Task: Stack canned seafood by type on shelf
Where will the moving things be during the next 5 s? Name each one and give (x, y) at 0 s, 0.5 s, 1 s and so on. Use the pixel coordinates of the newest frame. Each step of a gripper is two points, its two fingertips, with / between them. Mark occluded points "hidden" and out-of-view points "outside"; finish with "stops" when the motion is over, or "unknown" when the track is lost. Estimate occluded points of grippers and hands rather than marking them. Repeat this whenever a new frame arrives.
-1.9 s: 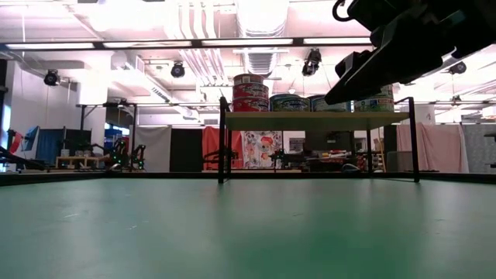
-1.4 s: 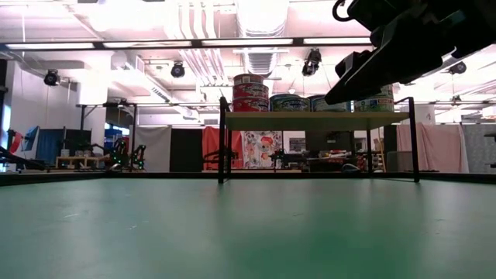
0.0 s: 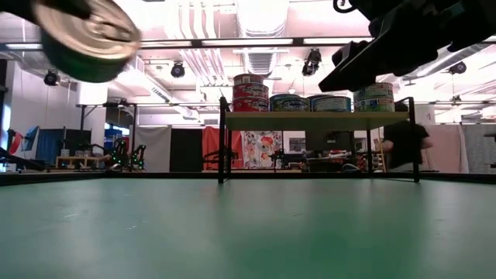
blue and pink Wild Planet can: (88, 37) (195, 62) (228, 76) (243, 51) (251, 41) (255, 40) (258, 35) (260, 30) (259, 28) (260, 28) (263, 23)
robot's left gripper: (69, 34)/(79, 13) (180, 62)/(190, 46) (223, 64)/(227, 35) (227, 64)/(229, 33) (238, 62)/(240, 34) (241, 65)/(243, 37) (243, 60)/(246, 32) (245, 57)/(247, 28) (245, 55)/(247, 23) (245, 61)/(248, 17) (247, 57)/(248, 15)
robot's right gripper: (340, 77)/(321, 87) (351, 57)/(334, 62) (352, 43)/(339, 39) (345, 24)/(330, 8) (319, 25)/outside (308, 39)/outside (286, 55)/(273, 2) (275, 58)/(264, 10) (274, 50)/(266, 19) (274, 49)/(268, 21) (275, 39)/(270, 12)

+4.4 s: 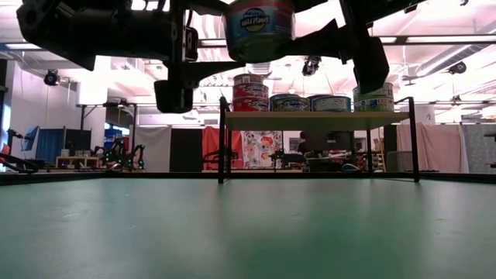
blue and pink Wild Planet can: (260, 29) (263, 24) (264, 19) (269, 9) (271, 1) (265, 9) (258, 16) (256, 38) (258, 56) (258, 59) (257, 61)
robot's left gripper: (245, 61)/(248, 18) (246, 59)/(248, 16) (247, 47)/outside (244, 27)/outside (218, 51)/(219, 6) (205, 59)/(210, 29) (200, 62)/(210, 44) (198, 65)/(209, 49) (195, 68)/(207, 54) stops
robot's right gripper: (274, 48)/(267, 21) (275, 41)/(270, 14) (277, 37)/(272, 11) (284, 28)/(281, 4) outside (275, 25)/(276, 10) (263, 23)/(265, 9) (259, 47)/(260, 35) (263, 61)/(263, 50) stops

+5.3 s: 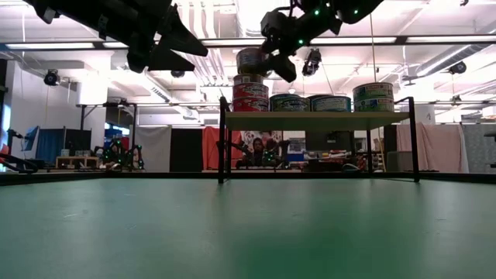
robot's left gripper: (195, 68)/(207, 55) (195, 68)/(207, 55) (195, 68)/(207, 55) (195, 68)/(206, 55) (195, 68)/(206, 55) (195, 68)/(206, 55) (195, 68)/(206, 56) (196, 67)/(207, 54) (221, 36)/(229, 25) (251, 53)/(251, 53) (244, 58)/(244, 58)
robot's right gripper: (257, 69)/(256, 58) (255, 70)/(254, 58) (257, 72)/(258, 56) (259, 68)/(260, 53) (260, 69)/(261, 55) (261, 71)/(262, 57) (262, 73)/(264, 59) stops

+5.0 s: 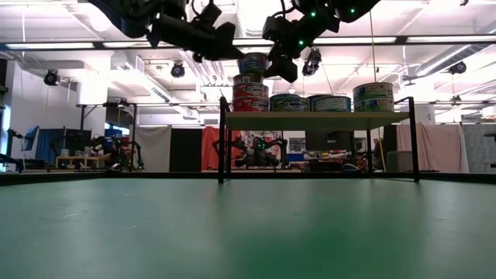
robot's left gripper: (244, 58)/(244, 58) (248, 65)/(248, 65) (253, 71)/(253, 71) (245, 64)/(245, 64) (242, 48)/(242, 48) (242, 46)/(242, 46) (245, 25)/(245, 25) (231, 21)/(231, 21) outside outside (132, 15)/(132, 15)
robot's right gripper: (265, 75)/(266, 61) (264, 74)/(265, 61) (264, 74)/(265, 61) (264, 74)/(265, 61) (261, 73)/(263, 59) (259, 69)/(261, 55) (283, 47)/(282, 48) (296, 33)/(290, 43) (320, 18)/(301, 32) outside/(344, 2) outside

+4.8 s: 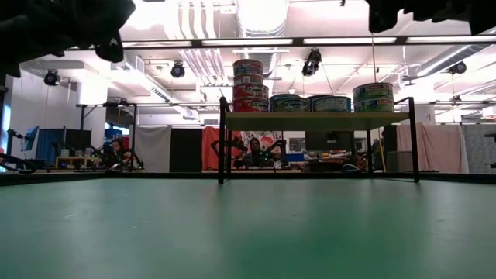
robot's left gripper: (134, 4)/(134, 4) (129, 21)/(129, 21) (127, 23)/(127, 23) (116, 5)/(116, 5) (109, 9)/(109, 9) (112, 23)/(112, 23) (112, 22)/(112, 22) (113, 25)/(113, 25) (113, 25)/(113, 25) (114, 28)/(114, 28) (117, 33)/(117, 33)
robot's right gripper: outside outside outside outside/(411, 12) (440, 1)/(412, 13) (437, 15)/(408, 25) (430, 27)/(404, 34) (430, 33)/(403, 40) (432, 35)/(403, 44) stops

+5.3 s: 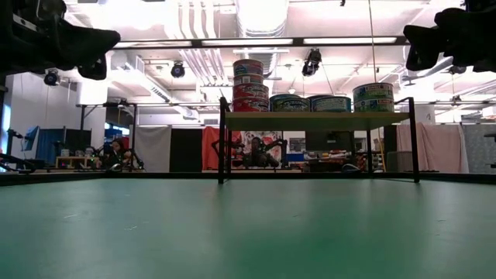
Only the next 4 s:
robot's left gripper: (118, 37)/(118, 37) (120, 44)/(120, 44) (123, 52)/(123, 52) (124, 58)/(124, 58) (125, 64)/(125, 64) (126, 69)/(126, 69) (126, 73)/(126, 73) stops

